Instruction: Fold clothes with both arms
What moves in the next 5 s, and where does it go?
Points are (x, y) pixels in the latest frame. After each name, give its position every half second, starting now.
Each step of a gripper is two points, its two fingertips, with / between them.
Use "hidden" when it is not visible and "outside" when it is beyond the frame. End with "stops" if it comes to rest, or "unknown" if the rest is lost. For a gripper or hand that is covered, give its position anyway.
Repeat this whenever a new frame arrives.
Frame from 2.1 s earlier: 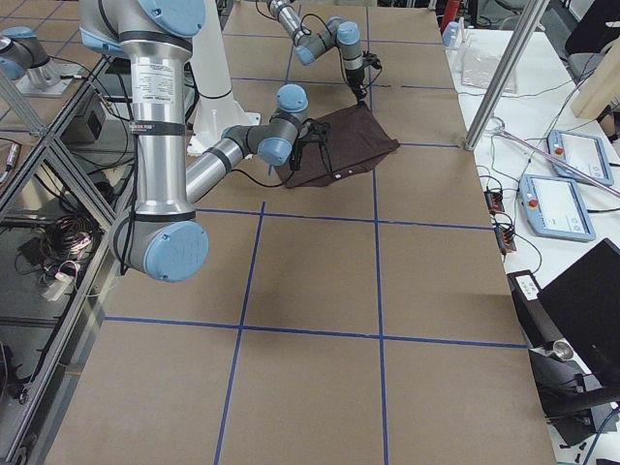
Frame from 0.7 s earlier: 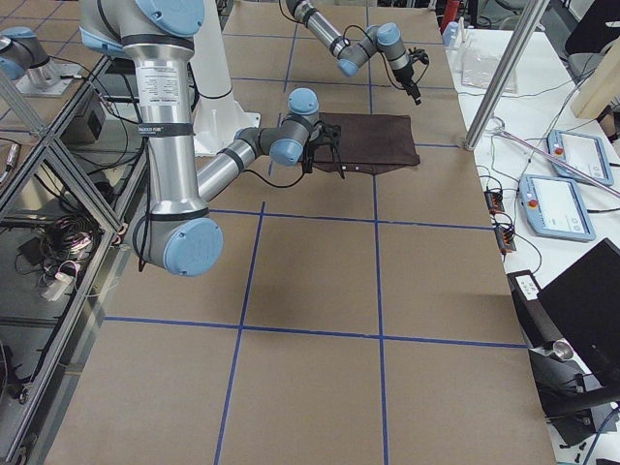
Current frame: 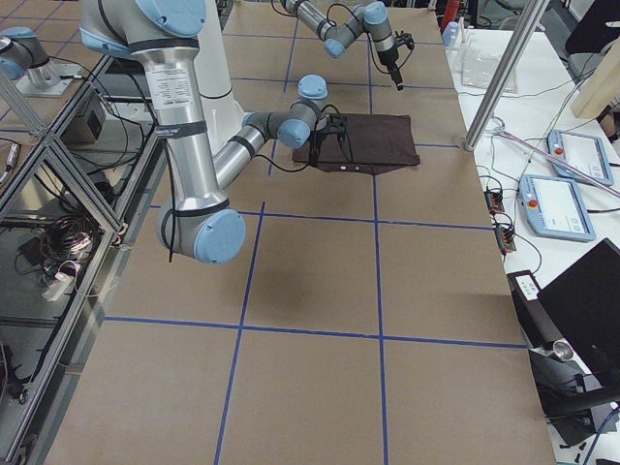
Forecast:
robot's left gripper: (394, 80)/(399, 90) (368, 68)/(371, 77) (355, 68)/(358, 77) (355, 68)/(357, 77) (354, 69)/(357, 79) (353, 70)/(356, 80) (353, 71)/(355, 80) (349, 74)/(352, 83) (348, 75)/(350, 84) (335, 83)/(339, 92) (302, 102)/(309, 111)
robot's right gripper: (318, 146)/(315, 166) (311, 134)/(310, 150) (304, 142)/(304, 155) (301, 149)/(301, 161) (302, 153)/(302, 165) (302, 155)/(302, 167) (302, 157)/(302, 169) (303, 165)/(304, 177) (304, 169)/(306, 181) (310, 146)/(312, 161) (311, 132)/(312, 149)

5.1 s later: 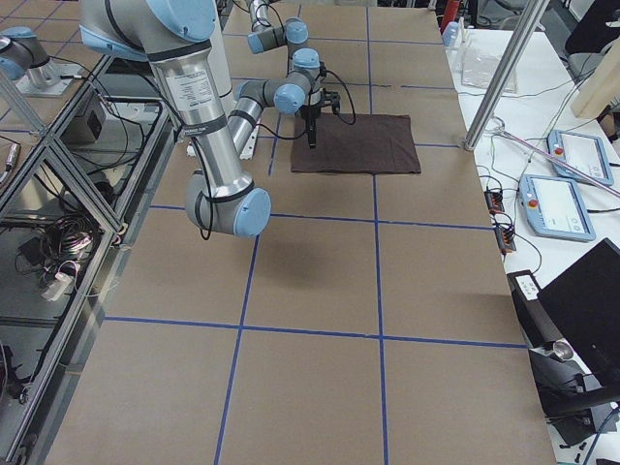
robot's left gripper: (300, 103)/(307, 112) (294, 108)/(300, 118) (295, 112)/(300, 119) (298, 113)/(301, 118) (299, 115)/(299, 115) (302, 113)/(302, 113) stops
robot's right gripper: (311, 132)/(312, 148) (311, 131)/(313, 147) (312, 131)/(313, 147) (312, 131)/(313, 147) (312, 131)/(313, 147) (307, 129)/(301, 145) (307, 136)/(295, 150) (306, 144)/(292, 157) (303, 148)/(288, 160) (302, 153)/(287, 165) (300, 155)/(289, 164)

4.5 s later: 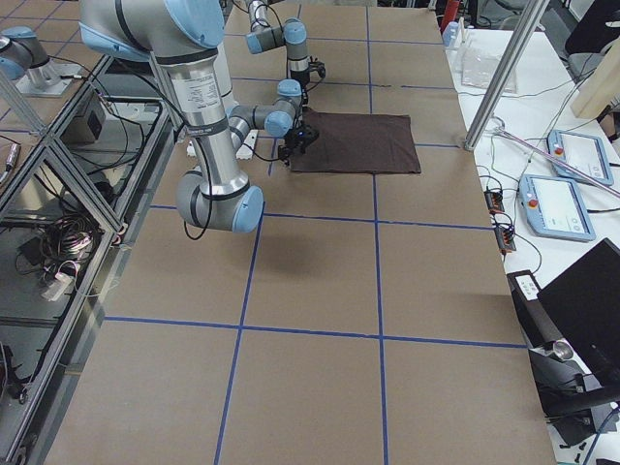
dark brown shirt: (356, 143) (355, 143) (354, 144) (352, 144) (352, 143) (342, 140) (325, 136) (327, 136) (336, 136) (343, 137) (348, 138)
robot's left gripper: (304, 111)/(304, 111) (304, 111)/(304, 111) (304, 111)/(304, 111) (304, 111)/(304, 111) (303, 110)/(303, 111) (296, 103)/(296, 103) (277, 88)/(277, 88) (281, 86)/(281, 86) (317, 92)/(317, 92) (334, 97)/(334, 97) (359, 103)/(359, 103)
robot's right gripper: (302, 153)/(287, 165) (300, 155)/(289, 164) (298, 155)/(290, 162) (296, 154)/(295, 154) (298, 149)/(297, 150) (294, 141)/(293, 141) (278, 130)/(277, 131) (291, 127)/(291, 128) (328, 129)/(328, 130) (348, 134)/(347, 135) (365, 139)/(364, 140)

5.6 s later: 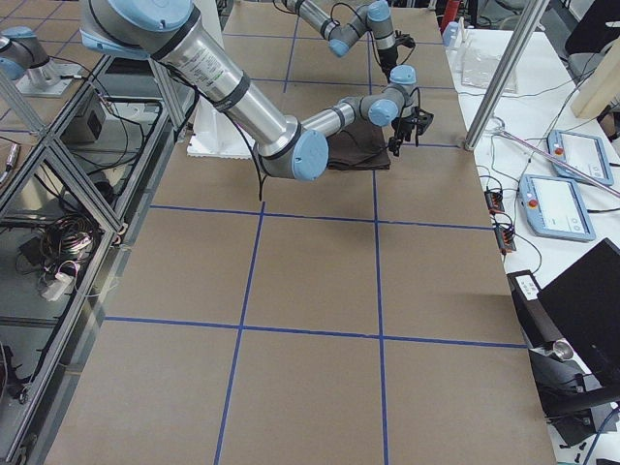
robot's left gripper: (390, 84)/(398, 90) (387, 59)/(392, 66) (384, 12)/(382, 22) outside outside outside outside stops
robot's right gripper: (406, 143)/(397, 155) (419, 158)/(414, 176) (409, 225)/(415, 250) (369, 287)/(379, 321) (347, 303)/(358, 339) (321, 333)/(327, 371) (319, 337)/(324, 375) (322, 321)/(322, 359) (327, 289)/(324, 324) (325, 291)/(323, 325) (323, 297)/(324, 331)

